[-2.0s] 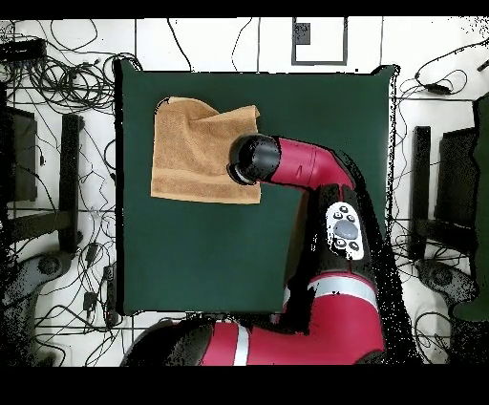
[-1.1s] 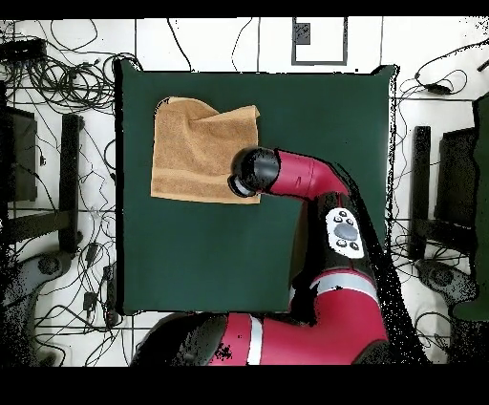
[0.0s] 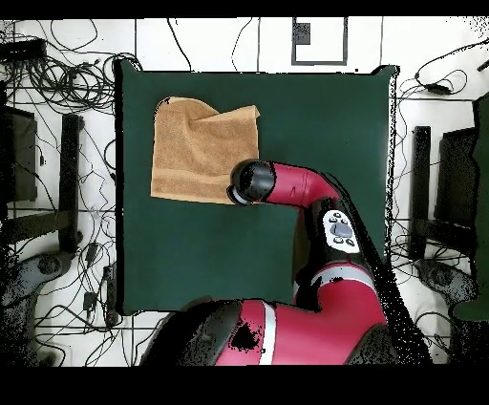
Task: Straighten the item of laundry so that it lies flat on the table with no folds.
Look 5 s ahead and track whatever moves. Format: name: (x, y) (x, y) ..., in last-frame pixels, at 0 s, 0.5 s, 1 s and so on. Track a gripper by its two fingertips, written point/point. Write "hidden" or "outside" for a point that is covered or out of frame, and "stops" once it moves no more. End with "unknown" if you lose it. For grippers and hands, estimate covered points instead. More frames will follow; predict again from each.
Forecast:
gripper: (248, 177)/(259, 186) (248, 177)/(259, 186) (248, 177)/(259, 186) (248, 177)/(259, 186) (249, 177)/(259, 186) (256, 182)/(267, 191) (260, 186)/(271, 194) stops

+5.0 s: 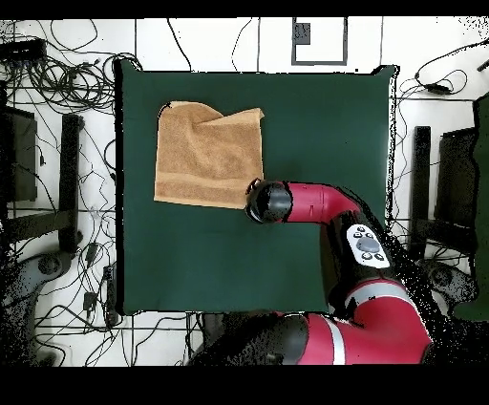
orange towel: (209, 158) (211, 160) (218, 166) (221, 169) (222, 170) (224, 172) (225, 172) (229, 175) (240, 180) stops
gripper: (262, 188)/(273, 196) (265, 192)/(277, 200) (272, 199)/(284, 207) (274, 201)/(285, 208) (275, 201)/(287, 209) (278, 202)/(289, 210) (278, 203)/(289, 210) (283, 209)/(295, 216) (299, 224)/(310, 232) (310, 236)/(321, 244) (303, 238)/(315, 245)

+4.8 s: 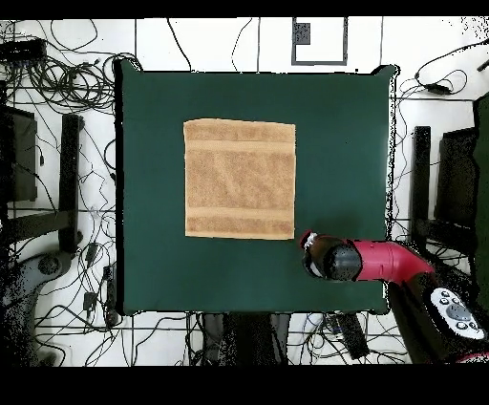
gripper: (306, 238)/(318, 245) (295, 237)/(308, 243) (284, 230)/(297, 236) (281, 223)/(294, 230) (288, 219)/(301, 226) (306, 229)/(318, 237) (312, 237)/(325, 246) (293, 231)/(306, 238) (283, 225)/(297, 232) (275, 207)/(289, 214) (270, 188)/(284, 195)

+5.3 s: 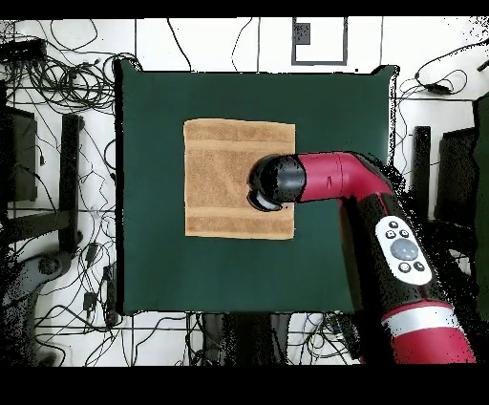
gripper: (266, 178)/(280, 186) (259, 170)/(273, 177) (240, 153)/(254, 160) (225, 137)/(240, 144) (227, 119)/(241, 127) (228, 104)/(242, 113) (226, 93)/(240, 102) (216, 91)/(230, 100) (211, 94)/(226, 104) (211, 93)/(225, 102) (211, 89)/(226, 98)

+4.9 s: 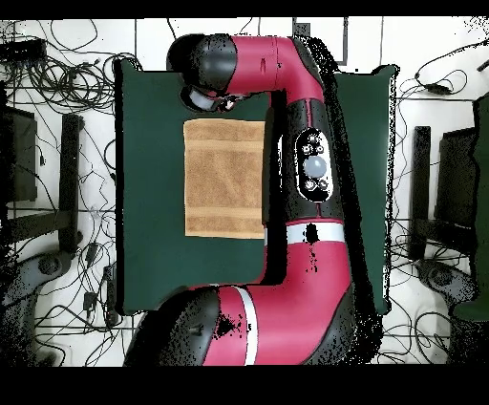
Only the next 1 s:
gripper: (211, 91)/(226, 100) (211, 92)/(225, 101) (211, 106)/(224, 114)

